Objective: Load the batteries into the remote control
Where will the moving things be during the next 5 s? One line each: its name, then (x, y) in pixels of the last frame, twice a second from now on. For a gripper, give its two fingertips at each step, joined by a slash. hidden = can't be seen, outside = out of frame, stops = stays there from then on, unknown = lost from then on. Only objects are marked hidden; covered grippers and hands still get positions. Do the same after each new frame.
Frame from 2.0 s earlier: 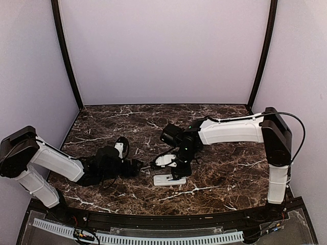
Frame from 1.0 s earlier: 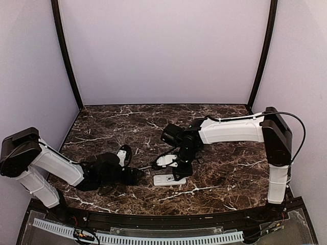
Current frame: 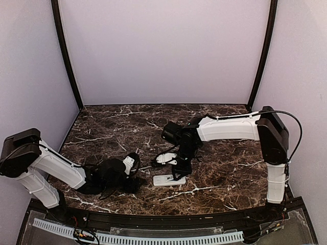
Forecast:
robot's left gripper: (133, 173)/(145, 181) (134, 174)/(145, 181) (134, 173)/(145, 181) (134, 173)/(145, 181) (135, 173)/(146, 181) (135, 173)/(146, 181) (135, 172)/(146, 181) (143, 166)/(152, 178) (172, 167)/(174, 184) (179, 171)/(178, 185) (179, 174)/(179, 184)
robot's right gripper: (175, 179)/(175, 176) (175, 180)/(175, 176) (175, 182)/(175, 177) (174, 182)/(174, 175) (174, 183)/(173, 177) (174, 183)/(173, 176) (172, 178)/(173, 171) (183, 165)/(187, 164) (182, 176)/(186, 176) (188, 172)/(192, 172) (191, 175)/(195, 175)

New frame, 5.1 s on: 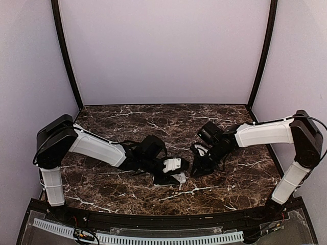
white battery cover: (174, 177) (174, 177) (174, 177) (174, 177) (174, 176) (174, 176) (174, 175) (173, 175) (172, 174) (170, 172) (169, 170)
robot's left gripper: (179, 174)/(179, 184) (179, 176)/(178, 183) (178, 176)/(178, 181) (178, 174)/(178, 178) (177, 173)/(178, 178) (177, 173)/(178, 178) (177, 173)/(177, 178) (177, 173)/(177, 178) (175, 171)/(176, 180) (176, 164)/(178, 175) (156, 150)/(162, 158)
robot's right gripper: (191, 175)/(195, 175) (191, 175)/(194, 175) (189, 175)/(192, 175) (185, 173)/(188, 173) (182, 174)/(184, 174) (182, 175)/(182, 175) (181, 175)/(181, 175) (181, 174)/(181, 174) (181, 174)/(181, 174) (181, 170)/(181, 170) (173, 147)/(179, 146)

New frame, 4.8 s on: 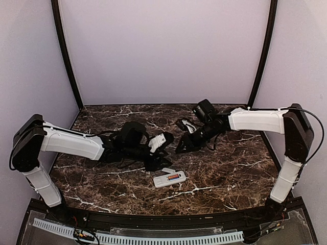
white battery cover: (169, 170) (169, 170) (169, 170) (168, 169) (169, 168) (171, 166) (171, 166) (172, 166) (174, 167) (177, 164) (177, 163)
robot's left gripper: (167, 155)/(171, 164) (146, 149)/(156, 156) (145, 150)/(156, 157) (145, 151)/(156, 158) (146, 152)/(156, 159) (146, 154)/(157, 160) (130, 146)/(145, 150) (119, 147)/(134, 150) (118, 145)/(133, 148) (121, 143)/(135, 149) (121, 141)/(134, 148)
robot's right gripper: (176, 152)/(180, 152) (173, 160)/(180, 157) (171, 172)/(177, 168) (172, 172)/(175, 170) (173, 172)/(173, 171) (173, 167)/(178, 165) (165, 158)/(178, 155) (166, 169)/(178, 166) (172, 169)/(178, 167) (178, 165)/(184, 160) (178, 166)/(184, 161)

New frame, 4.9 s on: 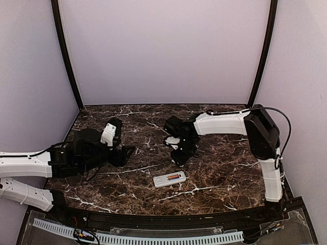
white battery cover: (177, 163) (178, 163) (184, 163) (188, 164) (183, 171) (177, 175) (174, 177) stops
robot's left gripper: (121, 141)/(134, 148) (119, 141)/(133, 148) (122, 143)/(135, 152) (147, 167)/(155, 183) (132, 164)/(144, 175) (124, 161)/(138, 169) stops
robot's right gripper: (178, 166)/(184, 161) (180, 164)/(183, 162) (186, 166)/(188, 163) (191, 162)/(192, 159) (184, 176)/(183, 172) (178, 175)/(176, 171) stops

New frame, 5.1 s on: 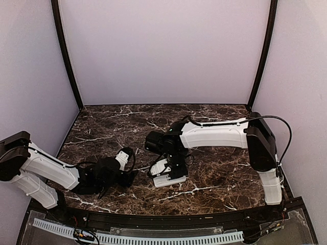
robot's left gripper: (124, 162)/(138, 171) (124, 162)/(138, 171) (124, 162)/(138, 171) (124, 162)/(138, 171) (124, 162)/(138, 171) (124, 160)/(138, 169) (135, 159)/(146, 173) (163, 172)/(166, 187) (173, 169)/(175, 181) (172, 172)/(174, 182) (173, 174)/(174, 183)
robot's right gripper: (177, 176)/(176, 173) (178, 178)/(177, 174) (177, 178)/(176, 174) (177, 180)/(175, 173) (177, 182)/(174, 172) (169, 168)/(168, 156) (175, 113)/(187, 106) (182, 162)/(189, 161) (180, 172)/(185, 171) stops

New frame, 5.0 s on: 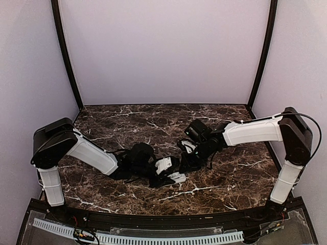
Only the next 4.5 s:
robot's left gripper: (173, 174)/(174, 183) (173, 174)/(174, 182) (173, 174)/(174, 182) (173, 174)/(174, 183) (170, 174)/(173, 185) (168, 174)/(170, 185) (163, 174)/(166, 186) (163, 174)/(166, 186) (159, 176)/(162, 188) (159, 178)/(162, 188)
robot's right gripper: (180, 172)/(182, 172) (179, 173)/(181, 173) (180, 174)/(180, 174) (180, 174)/(180, 174) (179, 173)/(181, 173) (181, 170)/(182, 169) (176, 172)/(176, 172) (175, 174)/(175, 174) (180, 164)/(184, 164) (180, 171)/(182, 171)

